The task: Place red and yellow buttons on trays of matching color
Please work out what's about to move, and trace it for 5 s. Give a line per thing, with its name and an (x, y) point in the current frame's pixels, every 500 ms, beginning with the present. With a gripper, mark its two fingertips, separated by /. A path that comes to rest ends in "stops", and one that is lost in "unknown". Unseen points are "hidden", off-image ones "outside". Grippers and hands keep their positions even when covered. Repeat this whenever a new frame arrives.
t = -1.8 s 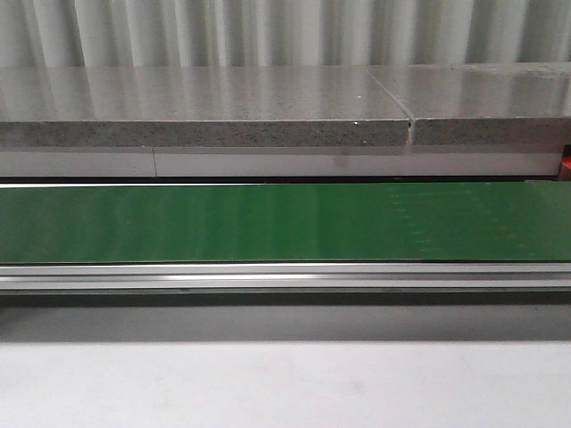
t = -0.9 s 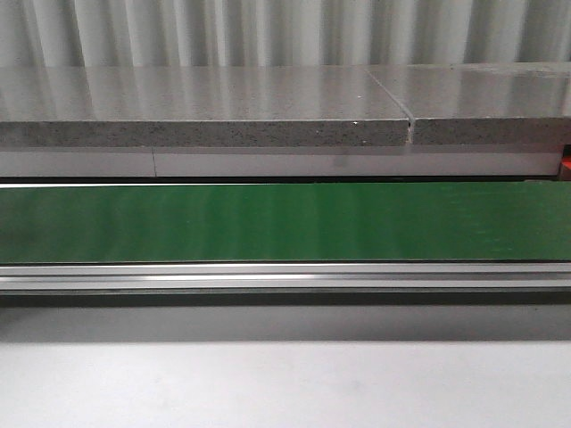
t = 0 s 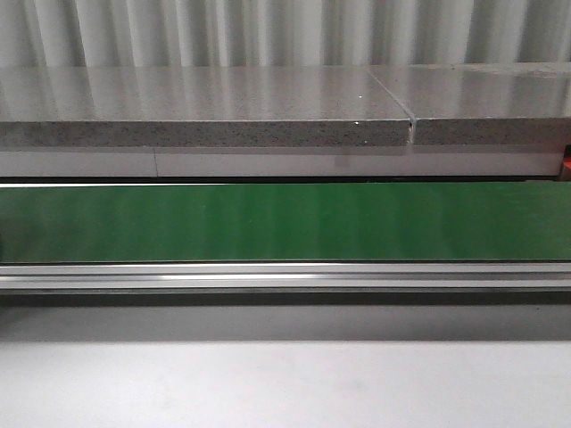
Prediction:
red mushroom push button: hidden (4, 189) (35, 187) (70, 186) (103, 186) (138, 185) (172, 185) (211, 185) (248, 185) (285, 184) (319, 184)

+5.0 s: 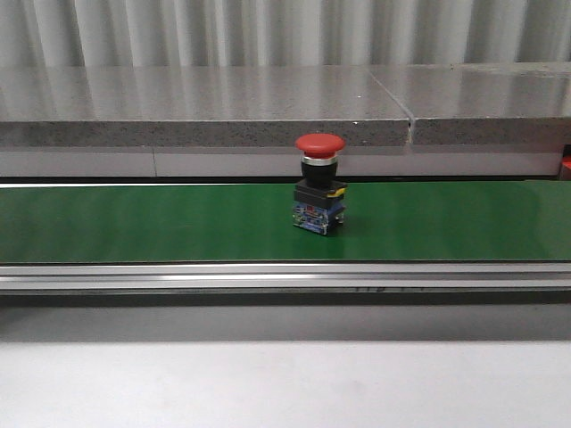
red mushroom push button: (319, 184) (356, 184) (392, 183) (429, 183) (467, 183) (504, 183) (539, 184) (561, 190) hidden hidden hidden
yellow mushroom push button: hidden hidden hidden hidden (10, 189) (39, 187) (73, 186) (109, 186) (144, 185) (181, 185) (216, 185)

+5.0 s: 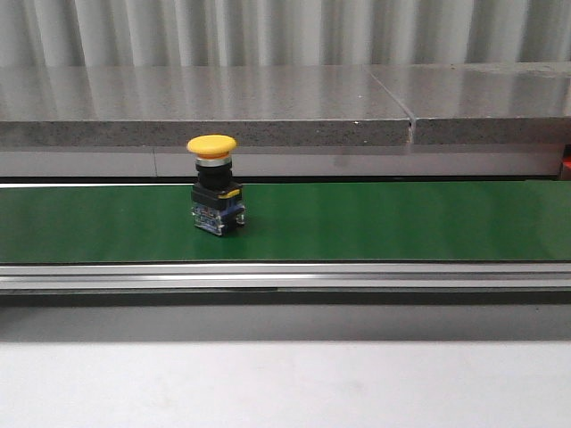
yellow mushroom push button: (216, 185) (252, 185) (287, 184) (321, 184) (354, 184) (390, 184) (429, 183) (465, 183) (500, 183) (523, 182) hidden
black robot gripper: outside outside outside outside outside outside outside (532, 185)/(568, 169) (488, 193)/(552, 178) (510, 196)/(539, 184) outside

